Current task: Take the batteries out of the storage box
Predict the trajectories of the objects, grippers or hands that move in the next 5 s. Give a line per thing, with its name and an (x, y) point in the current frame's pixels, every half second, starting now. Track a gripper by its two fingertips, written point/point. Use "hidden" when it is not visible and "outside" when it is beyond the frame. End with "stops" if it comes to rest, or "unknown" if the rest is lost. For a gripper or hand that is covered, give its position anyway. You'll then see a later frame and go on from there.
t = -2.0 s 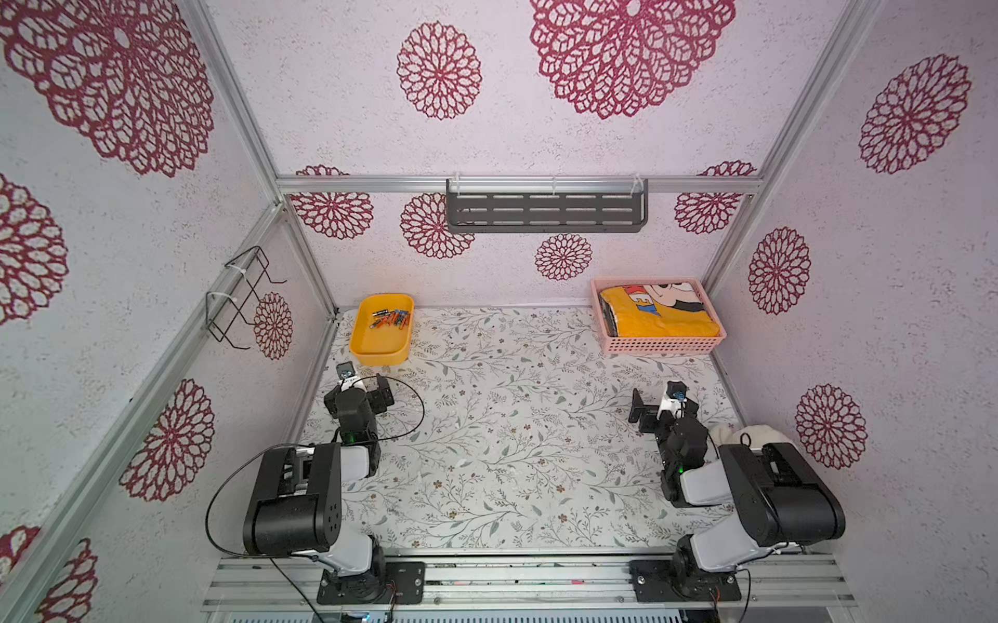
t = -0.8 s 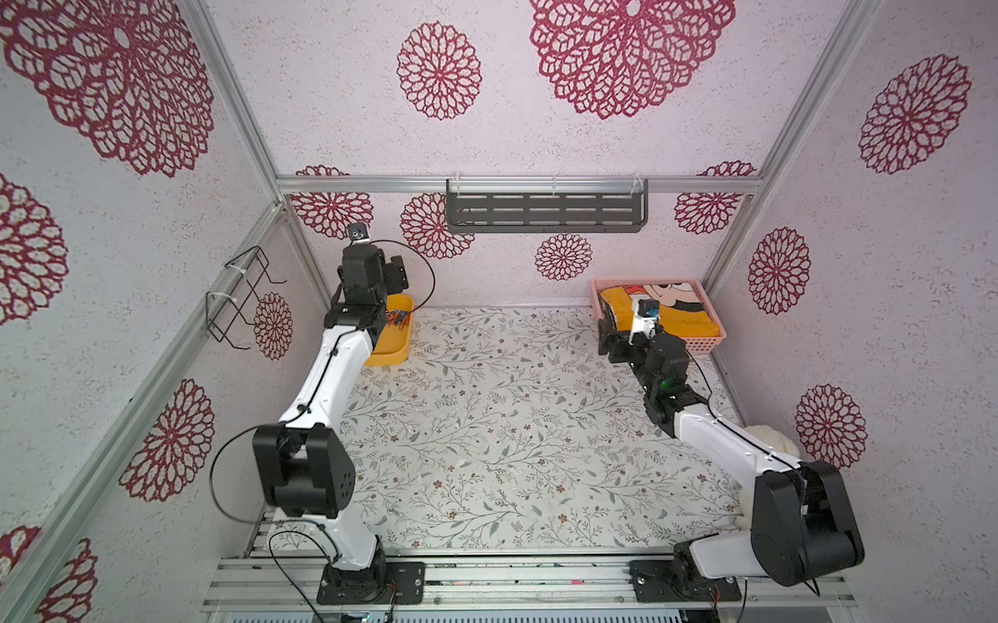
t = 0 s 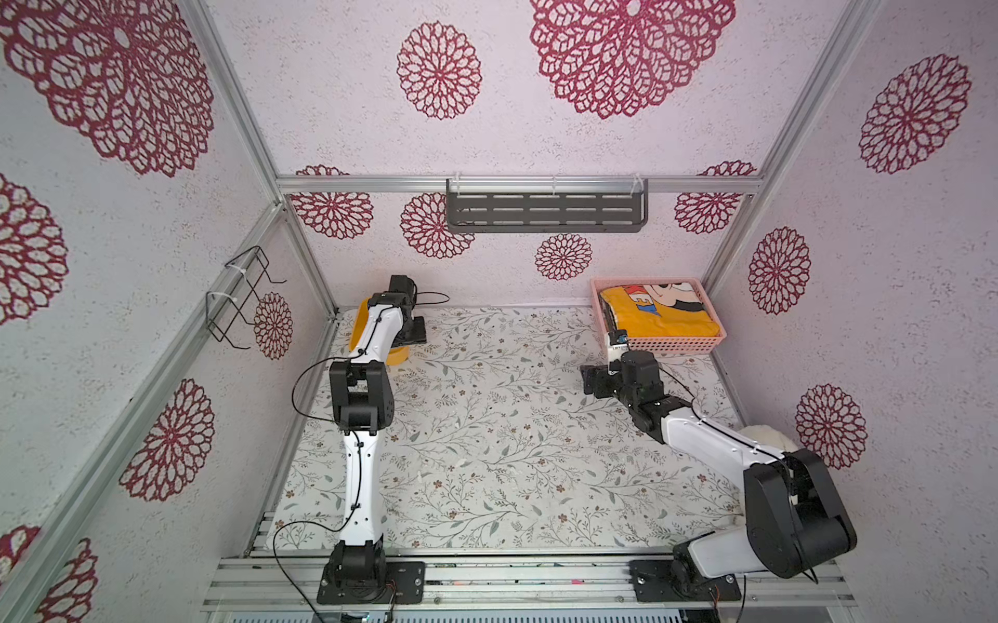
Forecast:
yellow storage box: (380, 329) (384, 332) (398, 343) (453, 363) (510, 388) (529, 396) (532, 397) stops
robot's left gripper: (403, 343)/(421, 340) (410, 347)/(416, 346) (426, 346)/(427, 346) (480, 370)/(480, 370) (547, 407)/(548, 407) (563, 423)/(569, 423) (562, 400)/(571, 399) (480, 360)/(496, 357) (471, 377)/(489, 375) (470, 383)/(489, 381) (464, 390)/(483, 387)
robot's right gripper: (582, 369)/(614, 365) (581, 369)/(614, 365) (580, 375)/(615, 372) (593, 385)/(631, 382) (638, 374)/(681, 380) (645, 376)/(689, 384) (627, 379)/(667, 383) (555, 385)/(582, 383) (557, 392)/(570, 393) (558, 400)/(562, 401) (559, 407)/(561, 407)

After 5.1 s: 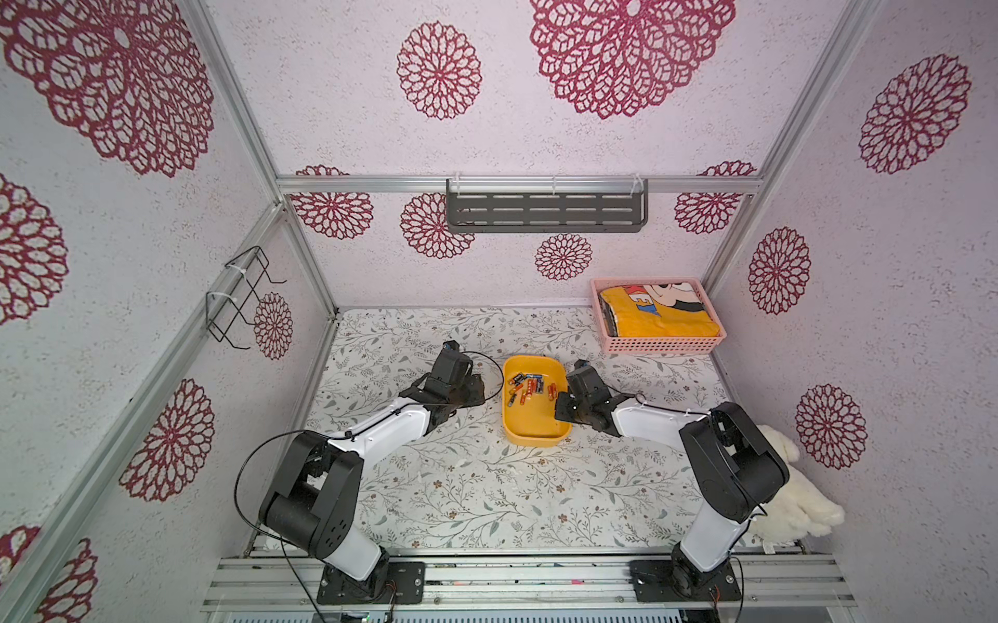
robot's left gripper: (464, 389)/(483, 386) (464, 390)/(483, 387) (454, 377)/(486, 377) (456, 421)/(487, 435) (465, 427)/(493, 439) (474, 389)/(504, 405) (471, 393)/(501, 409) (456, 384)/(491, 394) (451, 380)/(487, 387) (459, 381)/(495, 389) (462, 385)/(498, 393)
robot's right gripper: (559, 407)/(561, 407) (556, 407)/(564, 408) (553, 376)/(570, 378) (518, 379)/(533, 378) (523, 392)/(536, 391) (525, 400)/(535, 399) (528, 399)/(531, 399) (526, 392)/(530, 392) (570, 367)/(574, 367) (583, 389)/(587, 389) (578, 388)/(584, 388)

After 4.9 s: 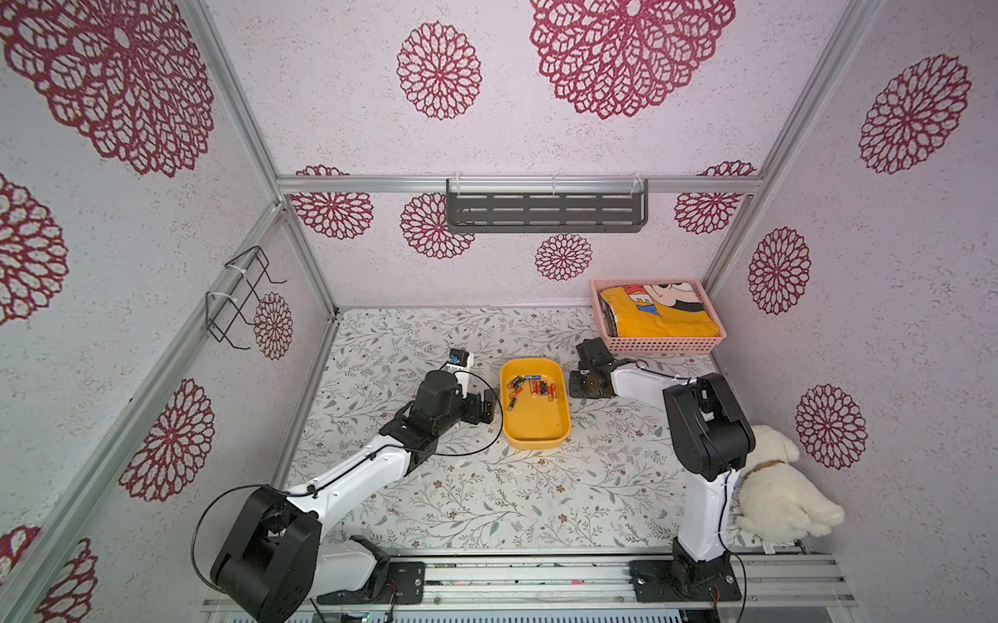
robot's left gripper: (463, 384)/(499, 393) (469, 357)/(501, 360) (514, 380)/(531, 383) (512, 400)/(529, 403) (514, 406)/(526, 408) (520, 409)/(524, 410) (518, 404)/(519, 404) (474, 361)/(475, 361) (475, 386)/(475, 386) (475, 393)/(482, 392) (473, 383)/(486, 382)
robot's right gripper: (579, 388)/(583, 388) (575, 380)/(589, 381) (597, 380)/(614, 382) (601, 379)/(618, 381) (608, 374)/(626, 377) (609, 373)/(628, 376) (602, 373)/(623, 375) (561, 375)/(583, 369) (540, 374)/(560, 369) (541, 377)/(562, 373) (534, 369)/(550, 367)

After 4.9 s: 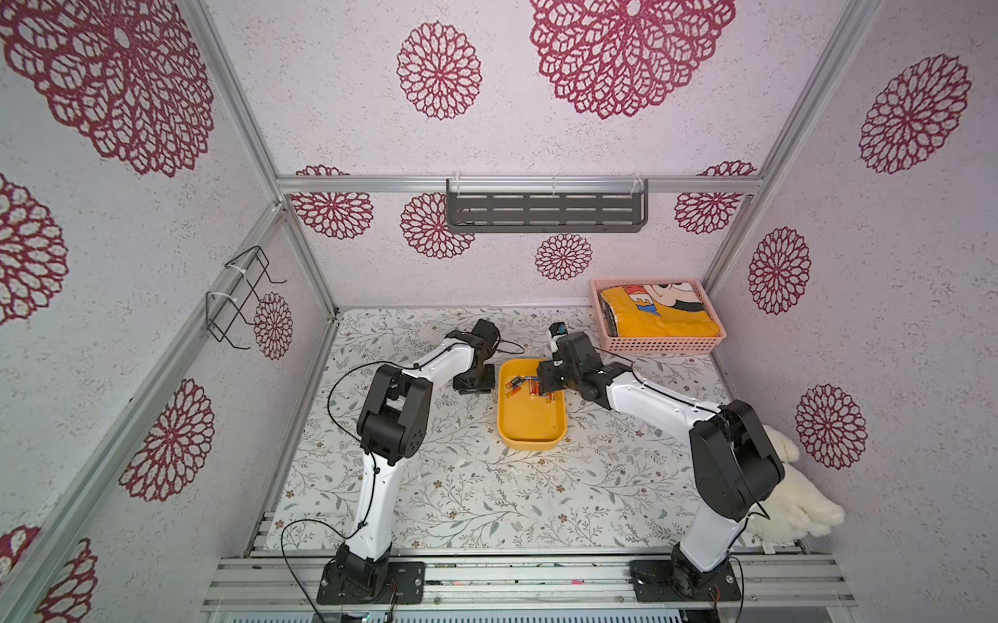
robot's left gripper: (473, 391)/(484, 391) (459, 355)/(479, 353) (455, 367)/(475, 366) (453, 369)/(474, 367) (453, 370)/(474, 369) (452, 369)/(474, 368) (455, 368)/(477, 368) (456, 373)/(477, 372) (456, 372)/(478, 372) (456, 372)/(478, 372) (463, 367)/(486, 368)
robot's right gripper: (537, 372)/(555, 369) (525, 380)/(539, 378) (523, 387)/(536, 385) (522, 385)/(531, 384) (525, 385)/(529, 384) (534, 360)/(539, 359) (605, 378)/(609, 379) (602, 387)/(606, 387) stops

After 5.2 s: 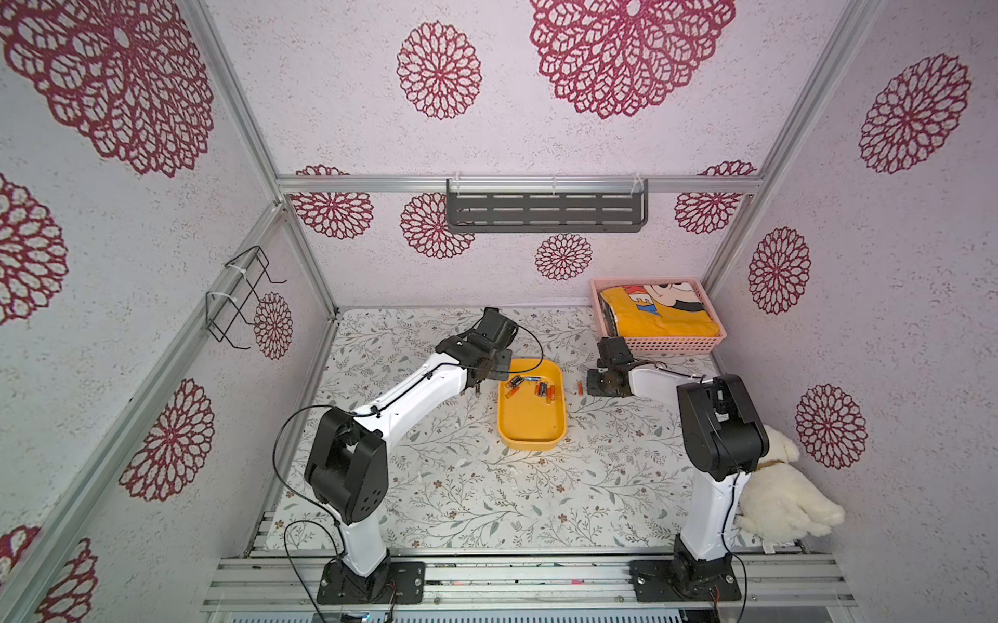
orange and black battery: (513, 389) (513, 389) hidden hidden hidden hidden hidden hidden hidden hidden (457, 391)
robot's left gripper: (479, 361)/(503, 364) (512, 376)/(528, 380) (510, 389)/(525, 394) (512, 394)/(522, 398) (518, 396)/(519, 396) (514, 376)/(515, 377) (447, 385)/(449, 385) (458, 395)/(460, 395) (458, 391)/(460, 391) (455, 390)/(464, 390) (457, 376)/(472, 376)
robot's right gripper: (594, 385)/(603, 385) (608, 364)/(624, 366) (613, 371)/(628, 373) (623, 367)/(638, 370) (628, 366)/(644, 369) (594, 367)/(610, 367) (538, 374)/(553, 370) (534, 380)/(549, 376) (531, 385)/(545, 382) (527, 390)/(541, 387) (522, 385)/(535, 383)

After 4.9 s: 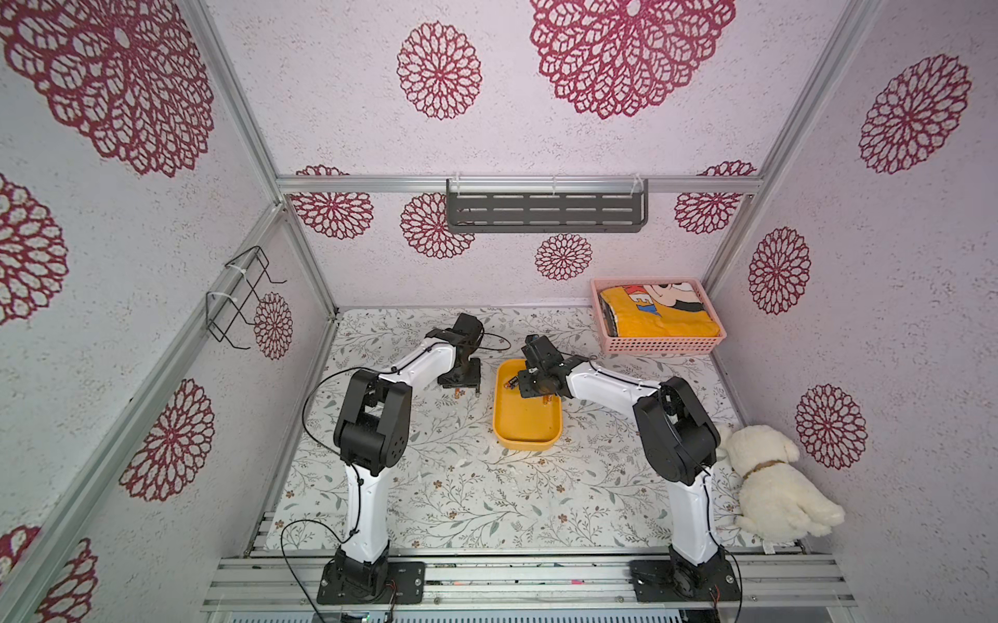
robot's left gripper: (457, 384)/(471, 383) (450, 375)/(467, 374) (448, 380)/(465, 379) (447, 373)/(469, 371) (457, 365)/(480, 366) (478, 358)/(501, 361) (479, 359)/(502, 362) (479, 359)/(501, 363) (491, 349)/(511, 352) (522, 372)/(536, 377) (515, 384)/(529, 389)
robot's right gripper: (523, 385)/(536, 383) (522, 389)/(534, 387) (523, 384)/(526, 384) (522, 384)/(525, 384) (559, 356)/(562, 356) (621, 379)/(624, 380) (616, 382)/(619, 382) (614, 383)/(619, 383) (616, 364)/(628, 366) (611, 372)/(622, 373) (565, 389)/(575, 381)

